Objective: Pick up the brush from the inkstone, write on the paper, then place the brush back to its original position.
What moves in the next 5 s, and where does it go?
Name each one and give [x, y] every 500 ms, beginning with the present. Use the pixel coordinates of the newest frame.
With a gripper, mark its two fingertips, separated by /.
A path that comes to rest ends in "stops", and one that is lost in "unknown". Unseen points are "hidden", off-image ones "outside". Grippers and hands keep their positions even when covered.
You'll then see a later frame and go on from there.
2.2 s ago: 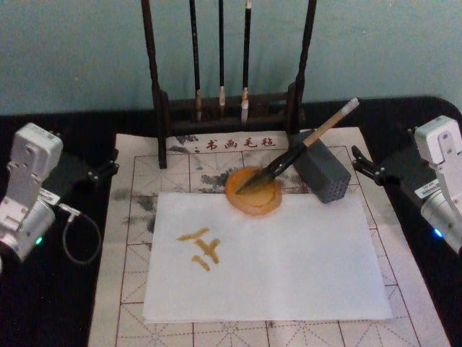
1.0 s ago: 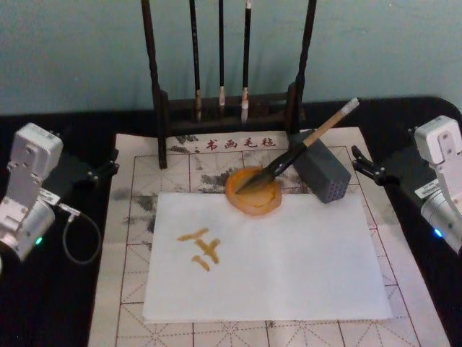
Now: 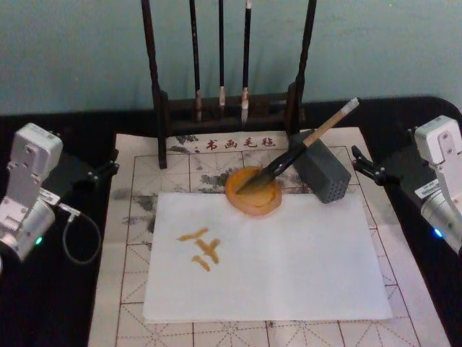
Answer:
robot's right gripper: [356, 147]/[397, 124] [357, 147]/[399, 124] [348, 145]/[386, 133] [341, 131]/[373, 134] [332, 127]/[359, 140] [323, 117]/[347, 135] [315, 113]/[338, 132] [312, 109]/[334, 129] [311, 110]/[333, 130] [311, 109]/[333, 129] [315, 113]/[328, 125]

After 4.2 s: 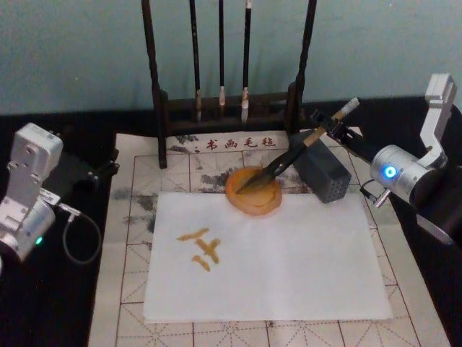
large calligraphy brush with wooden handle: [297, 149] [297, 148] [297, 147] [297, 147] [297, 145] [296, 135] [295, 125] [295, 126] [299, 121] [304, 115] [307, 111]
robot's right gripper: [311, 110]/[333, 129] [312, 110]/[332, 128] [318, 115]/[327, 124] [321, 118]/[325, 122] [320, 116]/[325, 120] [316, 102]/[321, 106] [312, 92]/[318, 95] [311, 95]/[317, 97] [314, 91]/[320, 93] [321, 83]/[327, 85] [325, 74]/[332, 76]

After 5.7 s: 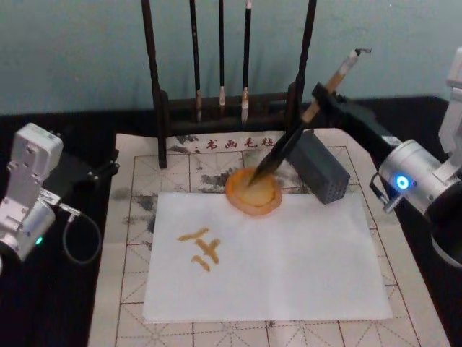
large calligraphy brush with wooden handle: [304, 121] [283, 147] [262, 174] [249, 196] [241, 207] [236, 213] [232, 210] [232, 210] [232, 210] [239, 205] [246, 200]
robot's right gripper: [318, 89]/[324, 90] [294, 113]/[300, 112] [267, 136]/[273, 133] [256, 161]/[262, 157] [247, 173]/[253, 168] [241, 178]/[247, 173] [237, 175]/[244, 170] [236, 175]/[242, 170] [237, 174]/[244, 169] [243, 170]/[249, 165] [249, 166]/[255, 161]

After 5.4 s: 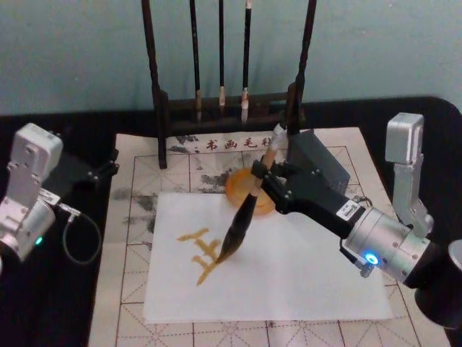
large calligraphy brush with wooden handle: [252, 197] [258, 193] [266, 189] [270, 186] [282, 155] [298, 127] [305, 121] [304, 125] [303, 129] [302, 133] [301, 138]
robot's right gripper: [257, 163]/[264, 158] [264, 159]/[271, 155] [272, 156]/[279, 152] [276, 155]/[283, 150] [287, 130]/[294, 127] [315, 87]/[321, 87] [324, 90]/[330, 92] [324, 97]/[330, 100] [324, 98]/[329, 103] [324, 104]/[329, 108] [325, 110]/[330, 115]

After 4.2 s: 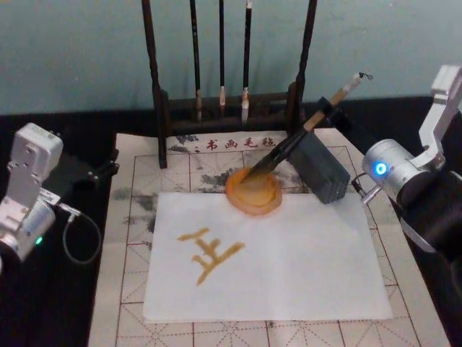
large calligraphy brush with wooden handle: [303, 131] [302, 135] [300, 139] [300, 143] [300, 144] [300, 145] [300, 147] [301, 150] stops
robot's right gripper: [324, 101]/[329, 105] [325, 107]/[330, 112] [325, 111]/[330, 116] [323, 115]/[328, 120] [323, 117]/[328, 122] [324, 119]/[329, 124] [321, 115]/[331, 125] [315, 109]/[336, 130] [315, 108]/[339, 132] [328, 115]/[353, 138] [338, 136]/[369, 150]

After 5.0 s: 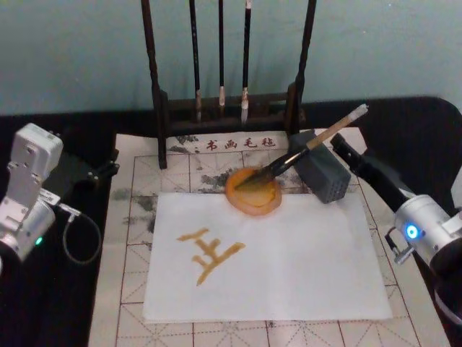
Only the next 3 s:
robot's right gripper: [338, 136]/[369, 150] [323, 163]/[364, 155] [317, 182]/[360, 165] stops

